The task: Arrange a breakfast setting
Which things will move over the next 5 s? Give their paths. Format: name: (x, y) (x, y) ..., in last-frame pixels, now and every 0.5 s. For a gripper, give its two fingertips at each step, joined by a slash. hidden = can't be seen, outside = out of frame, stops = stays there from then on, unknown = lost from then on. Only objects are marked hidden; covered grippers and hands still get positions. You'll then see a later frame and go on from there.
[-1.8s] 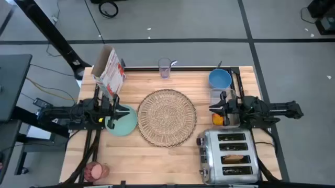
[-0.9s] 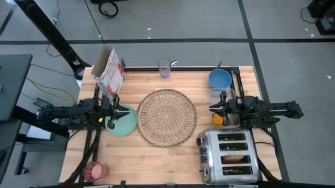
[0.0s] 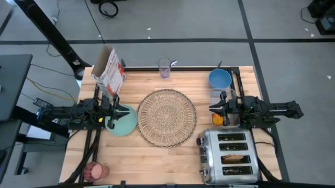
robot's right gripper: (208, 109)/(208, 107) (208, 109)/(208, 107) (218, 89)/(218, 88) (219, 83)/(219, 83) (213, 82)/(214, 82) (203, 80)/(210, 79) (207, 81)/(213, 80) (208, 81)/(213, 79) (207, 82)/(214, 80) (208, 84)/(213, 83) (211, 84)/(212, 84)

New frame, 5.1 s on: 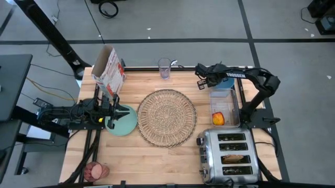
blue bowl: (223, 80) (219, 61) (184, 87) (167, 116) (165, 111) (167, 109) (169, 108) stops
robot's left gripper: (130, 110)/(130, 113) (130, 110)/(130, 113) (130, 110)/(130, 113) (130, 110)/(130, 113) (130, 110)/(130, 113) (129, 109)/(129, 111) (124, 103)/(122, 106) (126, 82)/(127, 87) (107, 53)/(115, 56) (106, 57)/(113, 59) (109, 68)/(113, 69)
robot's right gripper: (212, 83)/(212, 83) (207, 70)/(207, 70) (181, 101)/(181, 101) (171, 130)/(171, 130) (169, 123)/(169, 123) (173, 119)/(173, 119) (174, 120)/(173, 117) (175, 115)/(174, 106) (177, 100)/(179, 88) (184, 93)/(187, 82) (190, 85)/(190, 74)

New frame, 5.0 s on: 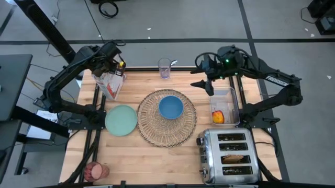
white and red cereal box: (109, 75) (119, 69) (129, 69) (136, 87) (138, 83) (145, 74) (153, 65) (169, 60) (188, 55) (190, 56) (191, 55)
robot's left gripper: (109, 68)/(113, 69) (113, 67)/(113, 67) (121, 69)/(121, 70) (125, 82)/(125, 82) (127, 81)/(127, 81) (129, 78)/(130, 78) (110, 59)/(111, 69) (121, 59)/(123, 74) (157, 72)/(156, 87) (166, 73)/(164, 87) (172, 74)/(170, 88)
robot's right gripper: (190, 85)/(190, 74) (181, 83)/(181, 71) (170, 90)/(170, 76) (162, 105)/(163, 91) (159, 100)/(161, 87) (157, 98)/(158, 90) (170, 91)/(171, 83) (193, 78)/(192, 68) (193, 84)/(191, 74) stops

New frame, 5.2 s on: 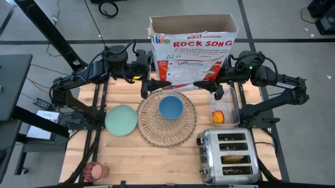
white and red cereal box: (191, 54) (192, 51) (191, 48) (187, 44) (177, 34) (167, 25) (167, 25) (169, 27) (187, 47) (206, 66) (209, 73)
robot's left gripper: (172, 72)/(171, 85) (172, 70)/(172, 80) (172, 68)/(171, 83) (170, 64)/(169, 74) (159, 41)/(158, 53) (171, 43)/(169, 55) (180, 46)/(179, 57) (179, 49)/(178, 63) (144, 57)/(146, 70) (148, 64)/(153, 73) (154, 92)/(162, 97)
robot's right gripper: (192, 82)/(191, 72) (192, 80)/(191, 70) (189, 77)/(189, 66) (190, 72)/(190, 57) (191, 60)/(192, 42) (194, 59)/(190, 40) (197, 54)/(195, 36) (199, 50)/(198, 38) (219, 63)/(218, 54) (228, 83)/(226, 76) (229, 86)/(227, 79)

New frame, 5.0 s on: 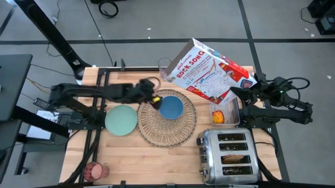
white and red cereal box: (209, 73) (209, 73) (207, 76) (205, 81) (202, 87) (199, 94) (196, 99) (193, 98) (191, 97) (190, 97) (188, 97)
robot's left gripper: (154, 92)/(162, 97) (156, 100)/(165, 104) (149, 99)/(158, 103) (144, 95)/(154, 100) (133, 90)/(143, 95) (133, 86)/(144, 89) (134, 87)/(144, 92) (134, 89)/(144, 94) (138, 90)/(146, 96) stops
robot's right gripper: (229, 86)/(227, 79) (229, 86)/(226, 79) (228, 86)/(226, 79) (225, 91)/(223, 85) (222, 99)/(220, 92) (219, 101)/(218, 94) (214, 102)/(214, 94) (211, 101)/(211, 93) (211, 100)/(211, 91) (209, 100)/(209, 91) (208, 100)/(207, 91)

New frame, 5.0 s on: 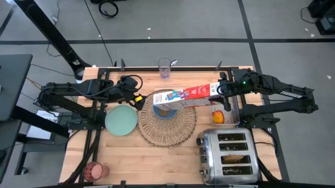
white and red cereal box: (188, 97) (188, 95) (188, 94) (185, 94) (183, 97) (188, 98) (190, 98) (188, 96) (185, 95) (181, 93) (180, 92)
robot's left gripper: (139, 90)/(147, 97) (139, 90)/(147, 97) (139, 90)/(147, 96) (139, 91)/(147, 97) (137, 88)/(145, 94) (137, 88)/(145, 94) (137, 88)/(145, 94) (137, 88)/(145, 94) (138, 88)/(145, 94) (140, 87)/(147, 93) (143, 83)/(150, 90)
robot's right gripper: (208, 100)/(207, 91) (207, 98)/(206, 89) (209, 98)/(208, 89) (204, 97)/(203, 88) (203, 98)/(202, 90) (209, 99)/(208, 90) (210, 100)/(209, 92) (208, 98)/(208, 89) (208, 97)/(208, 89) (201, 95)/(201, 86) (200, 97)/(199, 89)

